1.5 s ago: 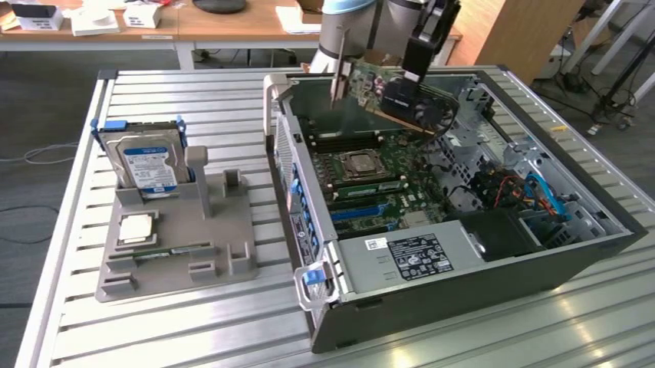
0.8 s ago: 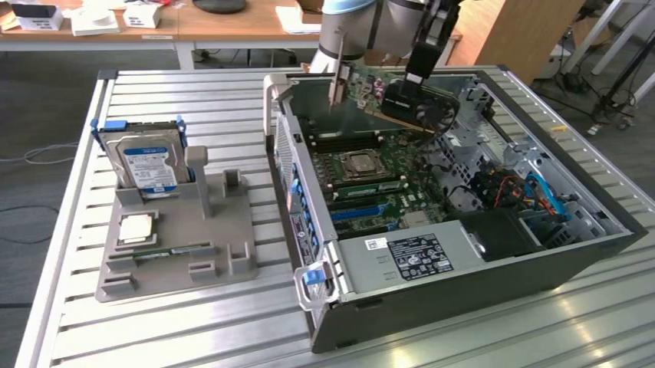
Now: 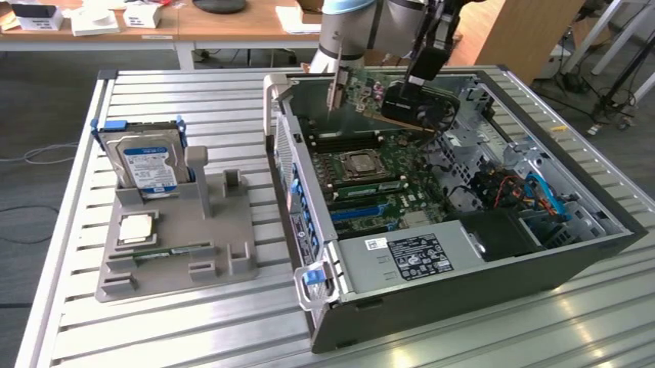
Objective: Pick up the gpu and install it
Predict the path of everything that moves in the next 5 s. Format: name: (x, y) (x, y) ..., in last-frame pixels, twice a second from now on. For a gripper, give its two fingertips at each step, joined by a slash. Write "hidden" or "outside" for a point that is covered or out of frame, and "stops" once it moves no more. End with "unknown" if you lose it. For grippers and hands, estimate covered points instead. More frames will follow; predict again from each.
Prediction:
graphics card: (392, 99) (392, 101) (392, 102) (391, 103) (391, 105) (391, 106) (392, 108) (393, 109) stops
black two-finger gripper: (409, 97)/(411, 91) (410, 98)/(411, 92) (410, 99)/(410, 93) (411, 101)/(409, 94) (411, 102)/(409, 96) (412, 103)/(409, 97) (414, 104)/(410, 97) (415, 104)/(411, 98) stops

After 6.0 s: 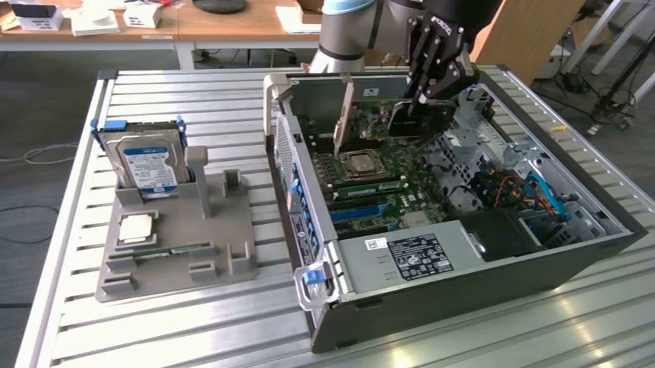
graphics card: (394, 120) (393, 122) (392, 123) (392, 124) (390, 127) (389, 131) (387, 134) (386, 138) (384, 142) (382, 146) (381, 150)
black two-finger gripper: (417, 116)/(411, 109) (415, 118)/(410, 112) (414, 119)/(409, 113) (414, 120)/(409, 113) (413, 124)/(408, 117) (411, 127)/(406, 121) (409, 131)/(405, 125) (407, 135)/(403, 129) (406, 139)/(402, 133) (404, 143)/(400, 137) (403, 147)/(398, 141)

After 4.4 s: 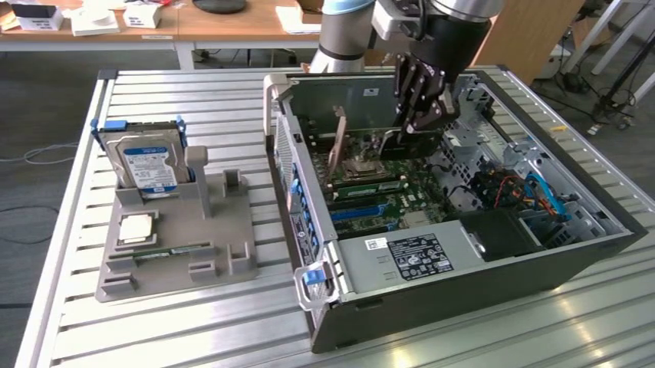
graphics card: (383, 145) (381, 150) (380, 153) (379, 155) (379, 156) (379, 157) (378, 161) (378, 163) stops
black two-finger gripper: (404, 142)/(400, 136) (403, 146)/(399, 140) (401, 150)/(397, 144) (400, 152)/(396, 146) (399, 153)/(395, 146) (399, 154)/(395, 148) (397, 158)/(393, 152) (397, 160)/(392, 154) (396, 162)/(392, 156) stops

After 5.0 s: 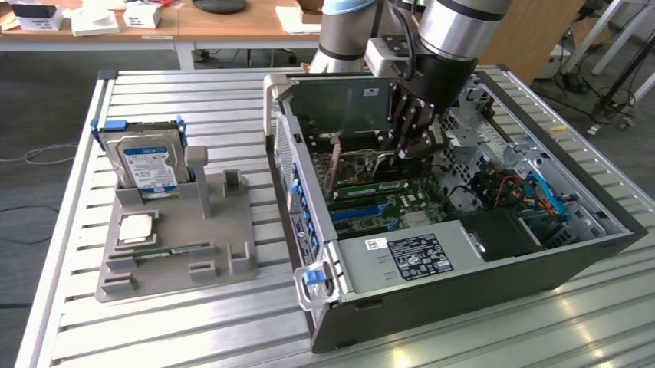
graphics card: (377, 167) (375, 168) (374, 170) (373, 171) (372, 173) (370, 176) (370, 177) stops
black two-finger gripper: (396, 166)/(392, 159) (395, 167)/(391, 161) (394, 169)/(390, 162) (392, 170)/(388, 164) (391, 172)/(387, 166) (390, 175)/(386, 169) (389, 176)/(385, 170) stops

